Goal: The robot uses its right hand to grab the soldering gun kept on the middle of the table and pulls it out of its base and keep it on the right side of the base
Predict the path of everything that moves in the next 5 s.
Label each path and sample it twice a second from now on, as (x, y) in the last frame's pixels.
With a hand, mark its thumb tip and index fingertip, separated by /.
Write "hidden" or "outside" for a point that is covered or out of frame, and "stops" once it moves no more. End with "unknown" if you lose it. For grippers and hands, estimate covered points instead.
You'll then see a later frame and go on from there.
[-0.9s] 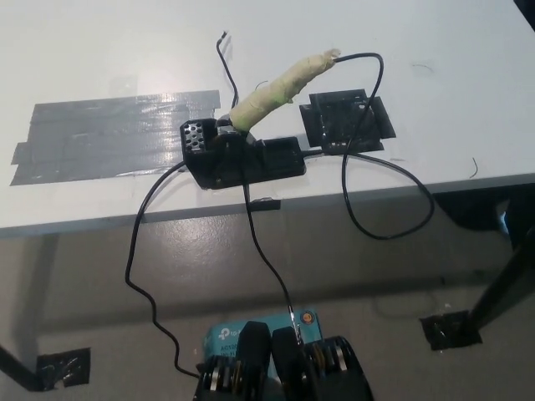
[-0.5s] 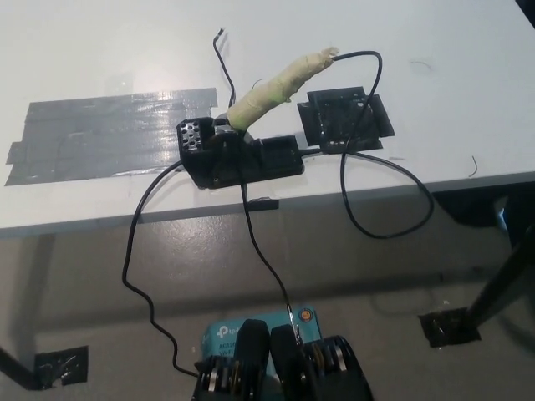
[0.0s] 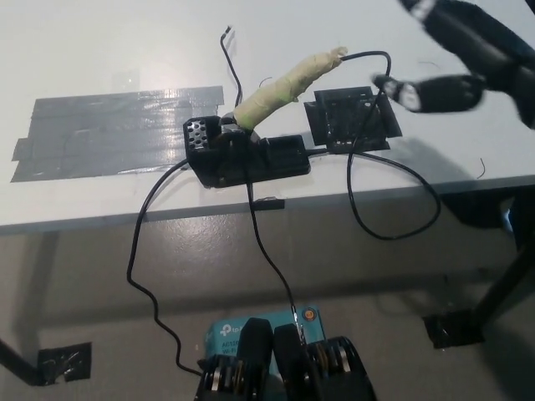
soldering iron with yellow taped handle: (278, 93) (278, 93) (278, 93) (280, 95) (285, 97) (289, 97) (321, 61) (369, 3) (380, 68) (383, 130) (385, 143)
right robot hand: (374, 80)/(378, 0) (323, 45)/(288, 0) (313, 78)/(278, 41) (314, 97)/(282, 68) (319, 97)/(296, 75) (322, 97)/(304, 79) (365, 63)/(350, 43) (431, 7)/(420, 0) (431, 76)/(420, 54) (419, 160)/(407, 115) (422, 198)/(407, 134)

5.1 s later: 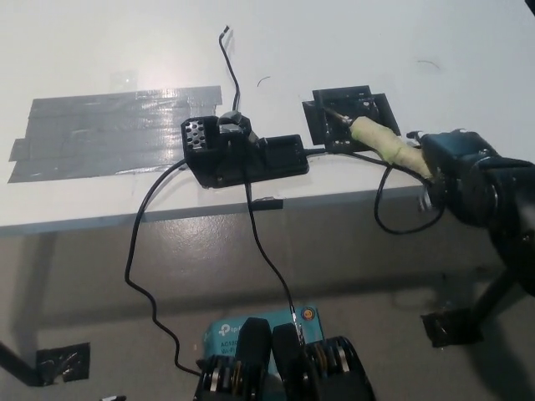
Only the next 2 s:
right robot hand: (423, 203)/(408, 135) (450, 180)/(440, 101) (497, 173)/(489, 74) outside outside

